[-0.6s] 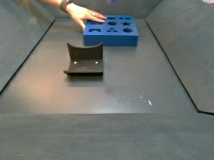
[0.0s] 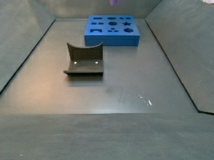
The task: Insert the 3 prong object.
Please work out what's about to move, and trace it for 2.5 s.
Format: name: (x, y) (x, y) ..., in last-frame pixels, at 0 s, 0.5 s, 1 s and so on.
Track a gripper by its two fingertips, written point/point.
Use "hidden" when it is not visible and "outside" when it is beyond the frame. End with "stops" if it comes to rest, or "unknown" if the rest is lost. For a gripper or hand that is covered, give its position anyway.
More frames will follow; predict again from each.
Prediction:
purple three-prong peg: (115, 2) (117, 5) (117, 10) (117, 14) (114, 15) (111, 14)
robot gripper: outside outside outside outside (120, 1)/(108, 1) (119, 7)/(106, 6)

